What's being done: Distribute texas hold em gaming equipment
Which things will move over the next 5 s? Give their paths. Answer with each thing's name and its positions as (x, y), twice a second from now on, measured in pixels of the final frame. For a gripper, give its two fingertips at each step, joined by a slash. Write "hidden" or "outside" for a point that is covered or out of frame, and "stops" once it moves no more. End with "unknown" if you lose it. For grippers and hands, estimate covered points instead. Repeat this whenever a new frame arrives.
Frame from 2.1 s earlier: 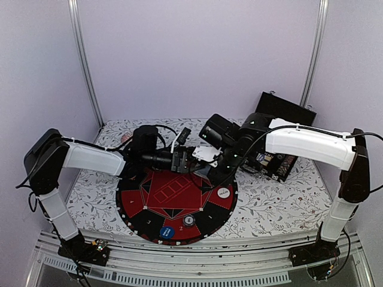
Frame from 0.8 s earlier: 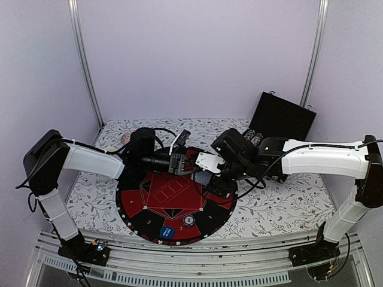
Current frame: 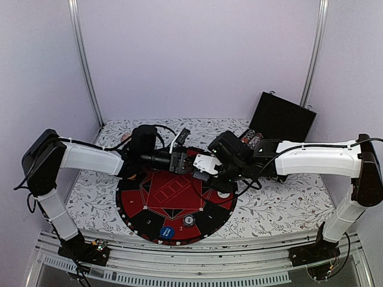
deck of blue-backed cards: (202, 175) (202, 174) (202, 174) (202, 174) (202, 174) (202, 173) (203, 171) (204, 169) (207, 165) (210, 164) (211, 163)
blue-backed playing card: hidden (200, 173) (200, 173) (199, 173) (199, 172) (195, 170) (189, 165) (183, 160) (162, 158) (132, 180) (123, 187)
left gripper: (196, 160)/(195, 170) (195, 158)/(194, 167) (194, 158)/(194, 166) (194, 159)/(194, 167) (194, 160)/(194, 166) (192, 162)/(192, 164) (185, 159)/(185, 162) (177, 157)/(177, 159) (153, 158)/(153, 160) (125, 178)/(125, 181) (117, 184)/(117, 187)
right gripper: (197, 170)/(200, 178) (197, 169)/(200, 177) (197, 169)/(200, 177) (197, 169)/(200, 177) (197, 169)/(200, 177) (197, 168)/(199, 175) (198, 166)/(200, 173) (198, 164)/(201, 171) (201, 161)/(204, 168) (204, 159)/(207, 166) (205, 158)/(208, 165)

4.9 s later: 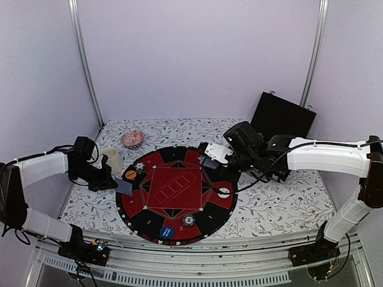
deck of blue-backed cards: (211, 163) (211, 163) (211, 164) (209, 165) (198, 167) (190, 166) (187, 166) (186, 167) (187, 168) (189, 169) (196, 167)
blue-backed playing card: hidden hidden hidden hidden (192, 166) (188, 165) (185, 165) (184, 166) (182, 165) (176, 160) (161, 157)
left gripper: (117, 184)/(117, 187) (118, 183)/(117, 187) (118, 182)/(116, 187) (125, 178)/(122, 183) (163, 157)/(160, 165) (179, 154)/(176, 164) (185, 155)/(183, 164) (183, 155)/(181, 162) (178, 155)/(177, 158) (170, 151)/(170, 154) (156, 148)/(155, 151)
right gripper: (205, 158)/(208, 165) (205, 159)/(208, 166) (206, 160)/(208, 167) (204, 161)/(206, 168) (193, 162)/(196, 169) (185, 161)/(187, 168) (182, 161)/(184, 168) (181, 162)/(184, 169) (182, 163)/(184, 170) (184, 164)/(186, 171) (192, 162)/(194, 169)

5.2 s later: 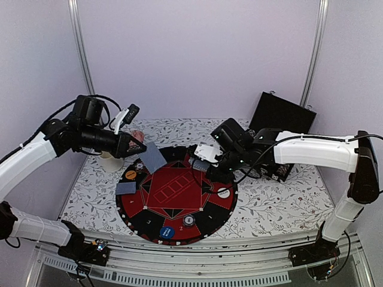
blue-backed playing card: (152, 157) (147, 211) (146, 232) (149, 232) stops
left gripper: (147, 148)/(146, 150) (147, 200)/(145, 202) (148, 221)/(145, 222) (152, 221)/(149, 222) (155, 219)/(152, 221) (152, 220)/(149, 221) (152, 219)/(146, 221) (158, 203)/(146, 206) (168, 176)/(150, 181) (190, 152)/(188, 162) (190, 151)/(188, 158)

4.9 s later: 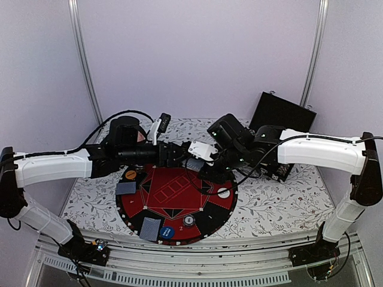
deck of blue-backed cards: (195, 164) (195, 164) (195, 164) (195, 164) (195, 164) (195, 165) (194, 166) (198, 163) (202, 160) stops
blue-backed playing card: (192, 163) (191, 162) (190, 162) (190, 162) (191, 163) (191, 163) (189, 163) (177, 157) (160, 153) (132, 172) (124, 181)
left gripper: (191, 151)/(189, 159) (186, 151)/(185, 155) (184, 149)/(182, 157) (183, 150)/(181, 159) (191, 153)/(189, 161) (191, 154)/(190, 159) (185, 153)/(185, 156) (172, 151)/(171, 153) (153, 150)/(153, 153) (125, 170)/(125, 173) (118, 179)/(117, 182)
right gripper: (190, 159)/(193, 166) (190, 159)/(193, 166) (190, 159)/(193, 166) (190, 159)/(193, 166) (190, 160)/(193, 167) (190, 160)/(193, 167) (189, 161)/(191, 168) (193, 158)/(195, 165) (198, 155)/(200, 162) stops

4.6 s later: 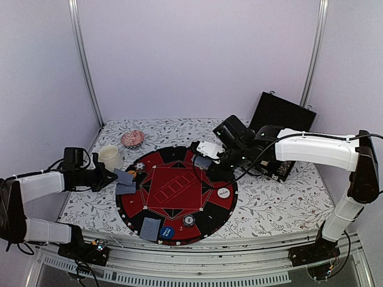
deck of blue-backed cards: (203, 162) (203, 162) (203, 162) (202, 163) (196, 166) (193, 168) (191, 170) stops
blue-backed playing card: (124, 178) (124, 182) (124, 186) stops
blue-backed playing card: (201, 161) (201, 161) (201, 161) (200, 162) (193, 165) (190, 167) (189, 169) stops
left gripper: (118, 176)/(117, 178) (118, 181)/(117, 183) (117, 183)/(114, 187) (118, 171)/(111, 180) (147, 155)/(143, 161) (173, 158)/(169, 165) (185, 155)/(183, 163) (187, 154)/(185, 163) (189, 155)/(187, 165) (185, 156)/(183, 163) (188, 157)/(186, 165)
right gripper: (198, 157)/(200, 164) (198, 157)/(200, 164) (198, 157)/(200, 165) (197, 158)/(199, 166) (191, 161)/(193, 168) (188, 164)/(190, 171) (187, 165)/(189, 172) stops

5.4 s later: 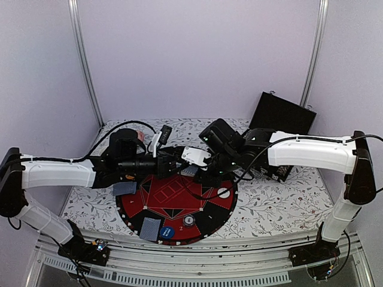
deck of blue-backed cards: (189, 170) (188, 171) (188, 171) (188, 171) (188, 172) (189, 171) (194, 170) (199, 169) stops
blue-backed playing card: (187, 169) (186, 169) (186, 170) (185, 170) (183, 169) (179, 165) (170, 164) (157, 192) (149, 225) (151, 227) (151, 228)
left gripper: (190, 159)/(189, 166) (187, 161)/(186, 166) (183, 162)/(181, 166) (178, 161)/(176, 165) (173, 161)/(172, 163) (169, 160)/(168, 163) (159, 161)/(158, 163) (147, 185)/(145, 187) (143, 214)/(141, 216) (146, 216)/(143, 218) (147, 216)/(144, 219)
right gripper: (184, 165)/(187, 172) (183, 166)/(186, 173) (183, 166)/(186, 173) (183, 166)/(186, 173) (183, 167)/(186, 174) (184, 167)/(186, 174) (189, 165)/(191, 172) (194, 164)/(196, 171) stops

